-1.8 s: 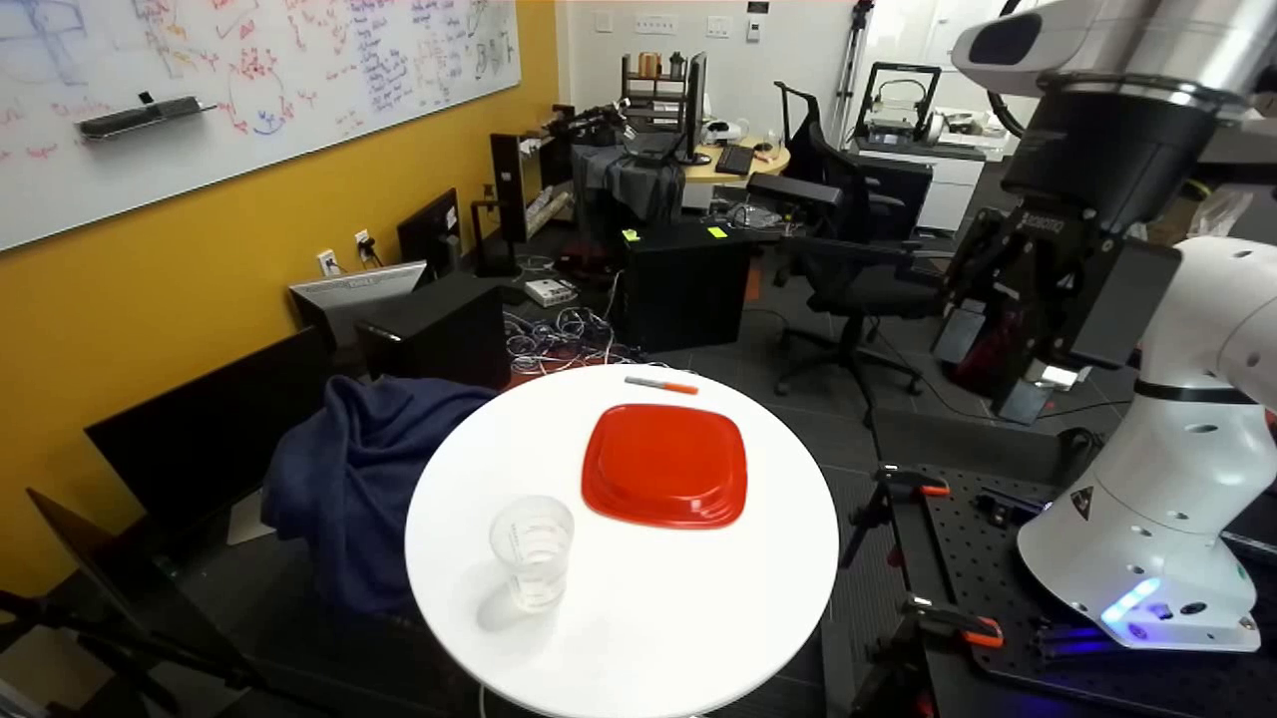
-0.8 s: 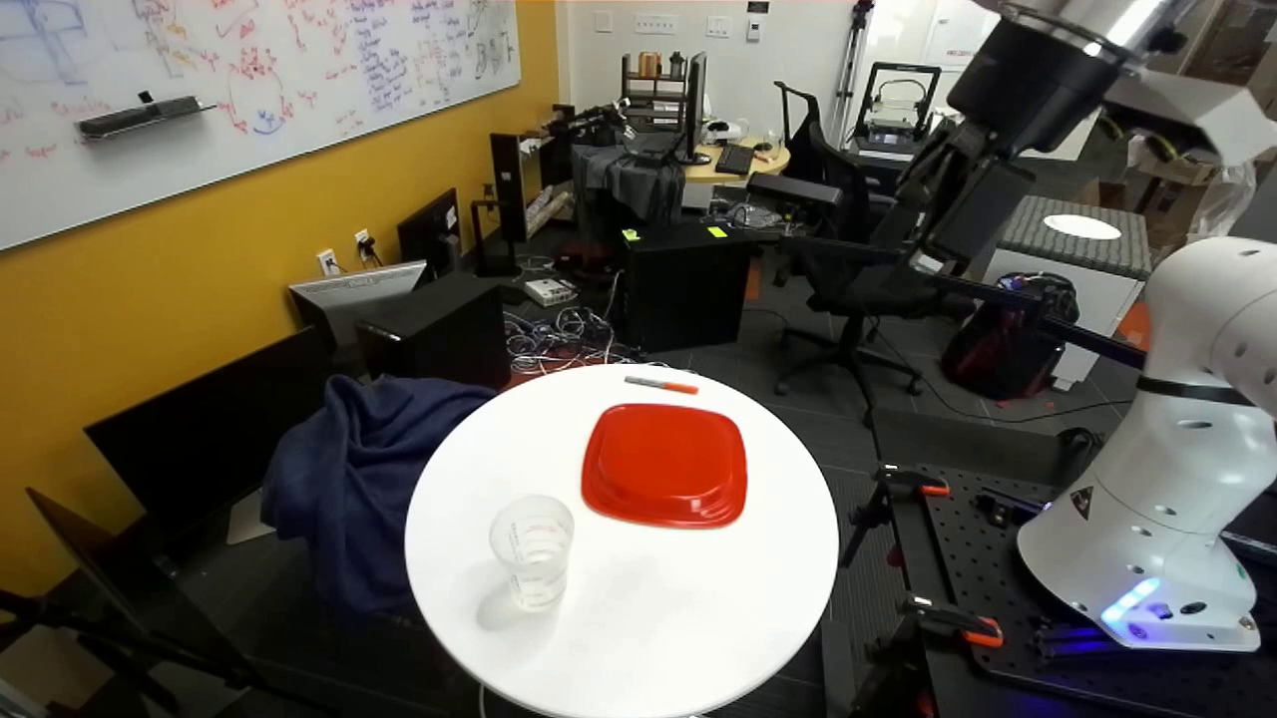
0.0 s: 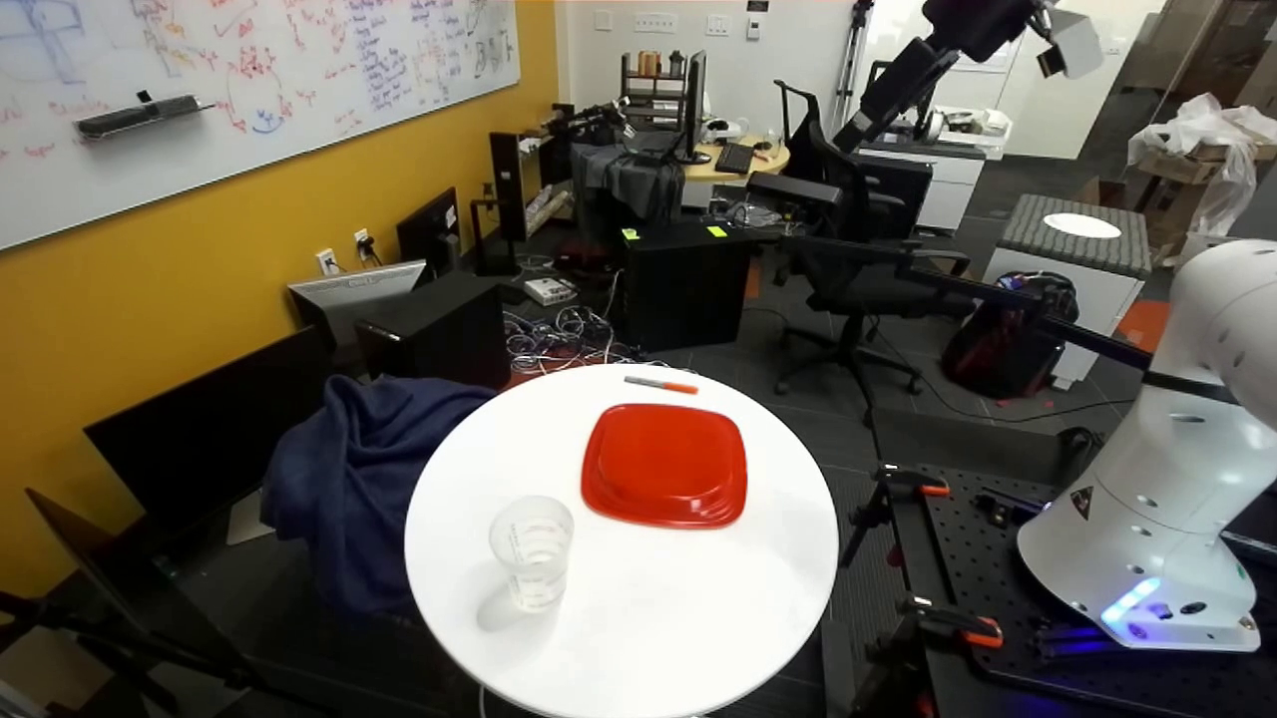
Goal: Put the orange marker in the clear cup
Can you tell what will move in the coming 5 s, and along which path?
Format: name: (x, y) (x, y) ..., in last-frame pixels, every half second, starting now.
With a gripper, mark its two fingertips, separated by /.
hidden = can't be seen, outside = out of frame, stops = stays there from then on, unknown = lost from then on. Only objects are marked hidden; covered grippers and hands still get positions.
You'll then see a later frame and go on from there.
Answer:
gripper: (860, 136)/(839, 147) (858, 124)/(827, 131) (841, 138)/(807, 148) (817, 162)/(797, 182) (787, 196)/(781, 220) (763, 235)/(762, 261) (740, 252)/(739, 280) (734, 261)/(733, 290) (730, 264)/(725, 292) (710, 282)/(701, 311) (693, 302)/(684, 330)

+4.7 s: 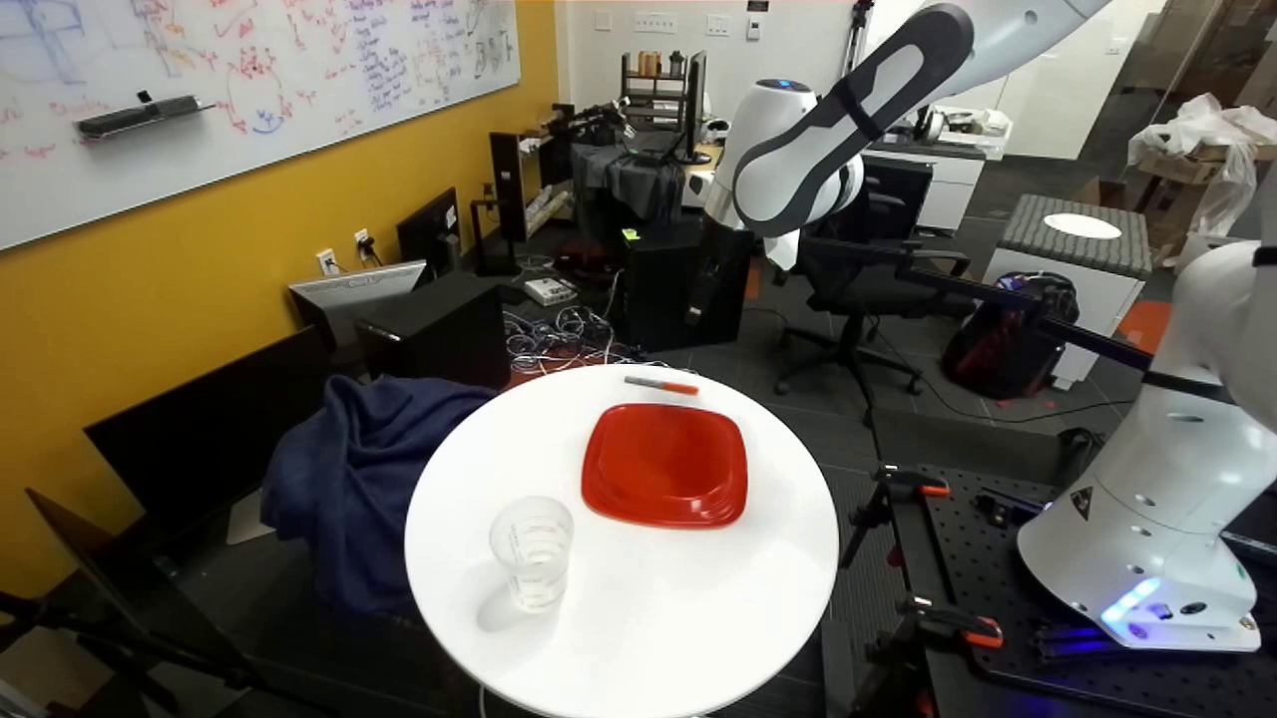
gripper: (702, 291)/(692, 320) (686, 312)/(677, 341) (680, 330)/(671, 359) (677, 340)/(669, 369) (672, 346)/(665, 375) (669, 353)/(662, 382) (666, 357)/(659, 387) (663, 362)/(657, 390) stops

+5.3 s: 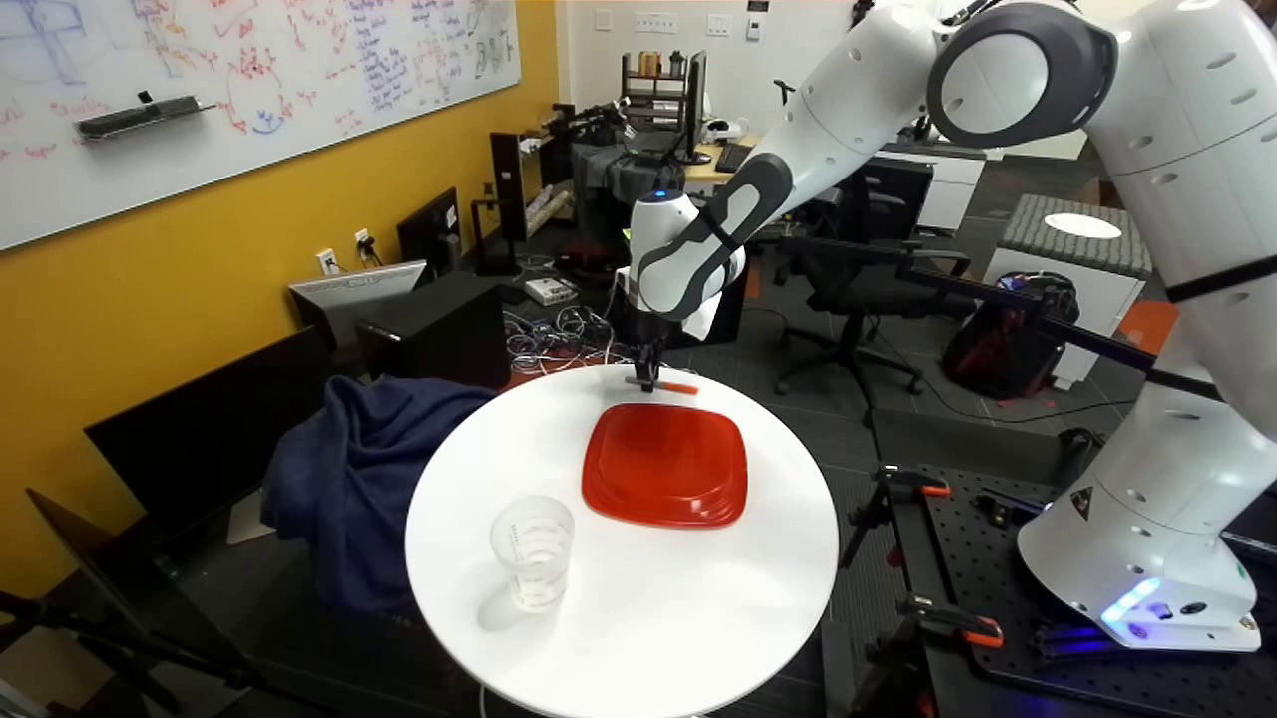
orange and grey marker: (660, 385) (663, 382) (668, 372) (676, 352) (680, 335) (682, 333) (670, 345) (657, 364) (647, 380) (638, 395) (631, 408)
gripper: (653, 376)/(648, 388) (651, 380)/(650, 384) (656, 369)/(654, 373) (667, 342)/(664, 346) (667, 330)/(664, 334) (670, 328)/(668, 333) (655, 340)/(653, 345) (639, 364)/(638, 369) (619, 396)/(618, 403) (615, 401)/(614, 408) (607, 406)/(607, 413)

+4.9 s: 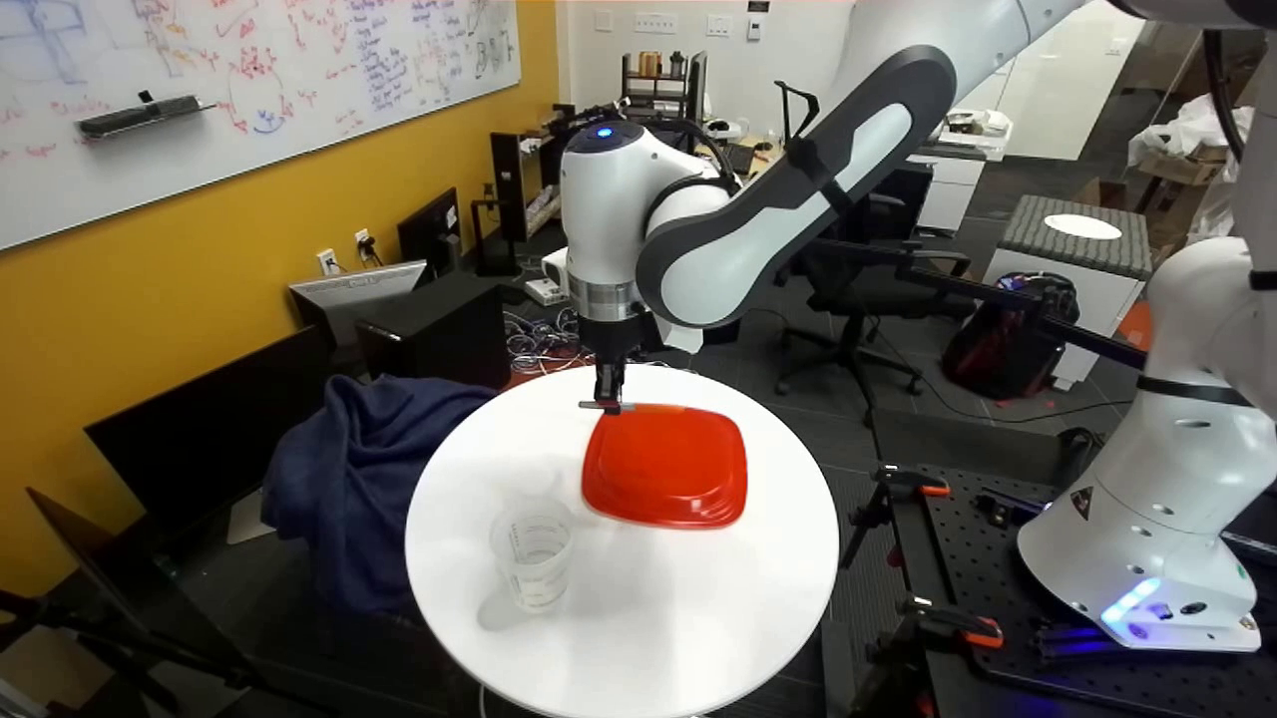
orange and grey marker: (631, 407) (632, 411) (625, 411) (587, 434) (549, 458) (509, 483) (486, 501) (478, 514) (469, 527) (480, 525) (493, 520)
gripper: (611, 404)/(611, 411) (614, 408)/(614, 415) (601, 408)/(602, 416) (568, 433)/(569, 442) (525, 452)/(527, 462) (484, 473)/(486, 483) (456, 518)/(460, 529) (440, 537)/(445, 548) (444, 524)/(449, 535) (460, 520)/(465, 530) (477, 514)/(483, 524)

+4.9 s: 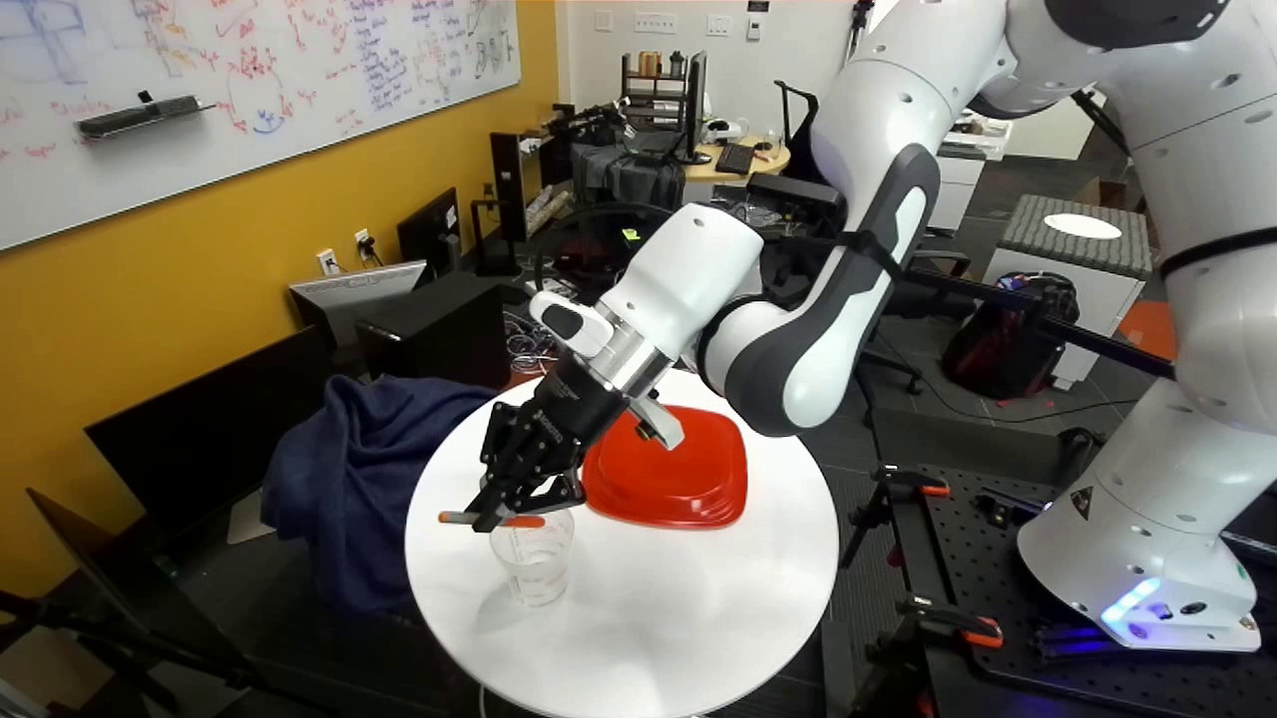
orange and grey marker: (491, 519) (500, 524) (504, 532) (507, 539) (511, 546) stops
gripper: (473, 514)/(478, 524) (483, 520)/(490, 529) (491, 531)/(499, 540) (494, 524)/(503, 533) (491, 515)/(508, 533) (481, 492)/(532, 545) (478, 478)/(537, 539) (482, 430)/(527, 489) (503, 371)/(527, 427) (542, 344)/(549, 395) (578, 309)/(566, 357)

